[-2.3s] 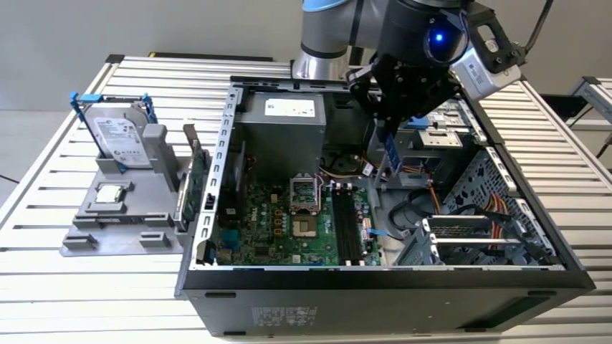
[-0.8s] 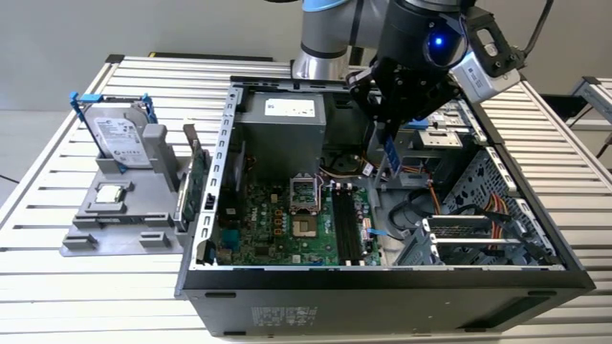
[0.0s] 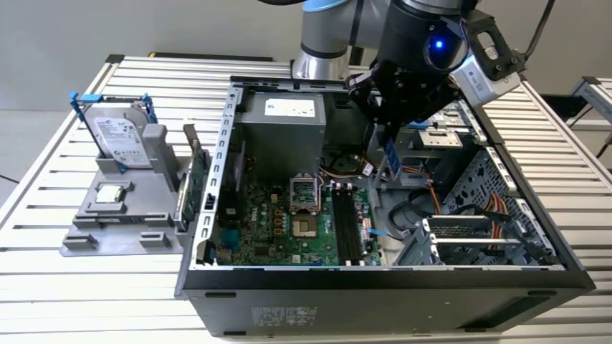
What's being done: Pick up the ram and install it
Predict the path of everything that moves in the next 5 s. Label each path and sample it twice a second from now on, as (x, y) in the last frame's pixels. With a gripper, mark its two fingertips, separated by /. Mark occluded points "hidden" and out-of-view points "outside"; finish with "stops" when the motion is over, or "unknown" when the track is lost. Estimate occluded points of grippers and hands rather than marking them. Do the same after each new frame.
blue RAM module: (389, 152) (389, 154) (389, 156) (389, 158) (388, 160) (388, 161) (388, 163) stops
gripper: (385, 142)/(385, 142) (385, 144)/(385, 144) (386, 146)/(386, 146) (385, 148)/(385, 148) (385, 150)/(385, 150) (384, 151)/(384, 151) stops

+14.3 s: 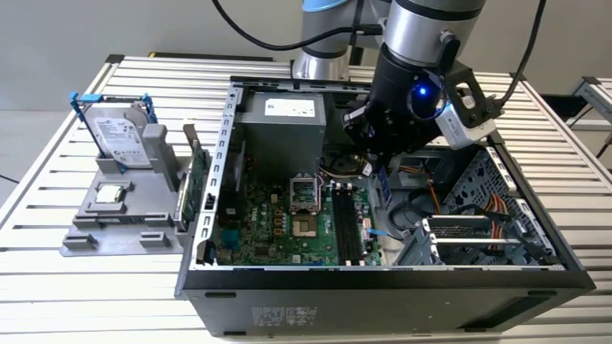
blue RAM module: (382, 180) (381, 182) (380, 184) (379, 186) (378, 188) (377, 191) (376, 194) (375, 197) (374, 200) stops
gripper: (379, 168)/(379, 168) (378, 170)/(378, 170) (377, 174)/(377, 174) (376, 176)/(376, 176) (376, 179)/(376, 179) (376, 182)/(376, 182) (375, 185)/(375, 185) (374, 188)/(374, 188) (373, 191)/(373, 191) stops

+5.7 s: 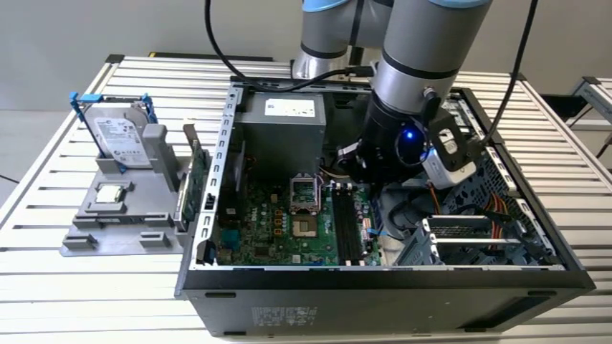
blue RAM module: (373, 204) (372, 207) (371, 210) (370, 211) (369, 213) (368, 215) (367, 216) (366, 218) (365, 220) stops
gripper: (372, 195)/(372, 195) (370, 199)/(370, 199) (370, 200)/(370, 200) (368, 202)/(368, 202) (368, 204)/(368, 204) (366, 206)/(366, 206) (365, 208)/(365, 208) (363, 210)/(363, 210) (362, 212)/(362, 212) stops

